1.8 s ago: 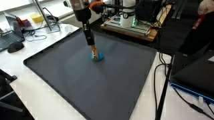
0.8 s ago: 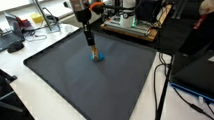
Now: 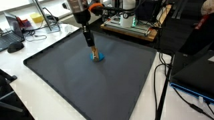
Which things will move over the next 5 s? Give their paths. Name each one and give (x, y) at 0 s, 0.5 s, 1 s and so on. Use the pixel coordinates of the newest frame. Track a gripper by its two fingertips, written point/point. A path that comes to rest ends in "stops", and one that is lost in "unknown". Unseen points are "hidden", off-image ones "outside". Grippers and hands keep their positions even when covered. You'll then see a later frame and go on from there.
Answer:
wooden roller: (95, 54) (95, 54) (95, 54) (94, 54) (94, 54) (93, 55) (93, 55) (92, 55) (90, 55) (78, 58) (76, 58)
gripper: (90, 38)/(90, 42) (90, 38)/(90, 42) (89, 38)/(89, 43) (89, 39)/(89, 43) (88, 39)/(88, 43) (88, 39)/(88, 43) (87, 39)/(87, 43) (87, 39)/(87, 43) (85, 39)/(85, 44) (75, 42)/(75, 46) (72, 43)/(71, 47)

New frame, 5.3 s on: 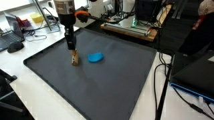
wooden roller: (75, 58) (74, 51) (82, 47) (88, 45) (89, 46) (92, 49) (95, 53) (96, 55) (98, 58) stops
gripper: (72, 41)/(71, 45) (71, 32)/(71, 36) (79, 28)/(81, 32) (84, 25)/(88, 29) (85, 28)/(90, 31) (89, 36)/(95, 39) (92, 38)/(99, 42) (97, 41)/(105, 45) (100, 47)/(107, 51) (101, 50)/(108, 53) (98, 46)/(106, 50)

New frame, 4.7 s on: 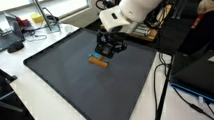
wooden roller: (99, 61) (97, 58) (91, 53) (86, 47) (81, 43) (78, 41) (77, 42) (78, 43) stops
gripper: (101, 49)/(108, 53) (95, 44)/(102, 48) (83, 36)/(90, 39) (75, 29)/(81, 31) (71, 27)/(75, 27) (68, 27)/(71, 26) (67, 28)/(69, 27) (69, 31)/(71, 30) (70, 31)/(71, 30) (71, 32)/(72, 32) (70, 31)/(71, 31)

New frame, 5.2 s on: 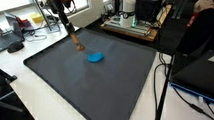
wooden roller: (78, 43) (81, 43) (83, 41) (85, 39) (86, 42) (88, 43) (90, 41) (99, 37) (101, 36) (102, 38) (98, 42)
gripper: (71, 32)/(71, 30) (74, 32)/(75, 30) (78, 28)/(80, 26) (81, 26)/(84, 25) (84, 27)/(87, 28) (87, 28)/(91, 29) (88, 24)/(93, 26) (97, 18)/(104, 20) (96, 19)/(104, 20) (97, 21)/(105, 22) (93, 27)/(100, 28)

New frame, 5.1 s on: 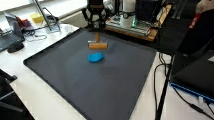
wooden roller: (98, 42) (96, 47) (96, 49) stops
gripper: (93, 28)/(100, 28) (91, 34)/(98, 34) (90, 37)/(97, 37) (90, 39)/(97, 38) (89, 39)/(96, 38) stops

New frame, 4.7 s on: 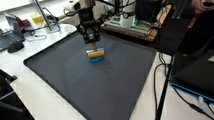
wooden roller: (95, 51) (95, 51) (95, 50) (95, 50) (95, 48) (95, 47) (94, 45) (92, 43) (90, 42) (90, 42) (91, 44)
gripper: (88, 40)/(95, 39) (88, 40)/(95, 38) (88, 39)/(95, 38) (88, 39)/(95, 37) (89, 38)/(95, 36) (89, 37)/(95, 36) (87, 35)/(93, 34) (85, 31)/(92, 30) (84, 27)/(91, 27) (83, 26)/(91, 27) (86, 26)/(93, 28)

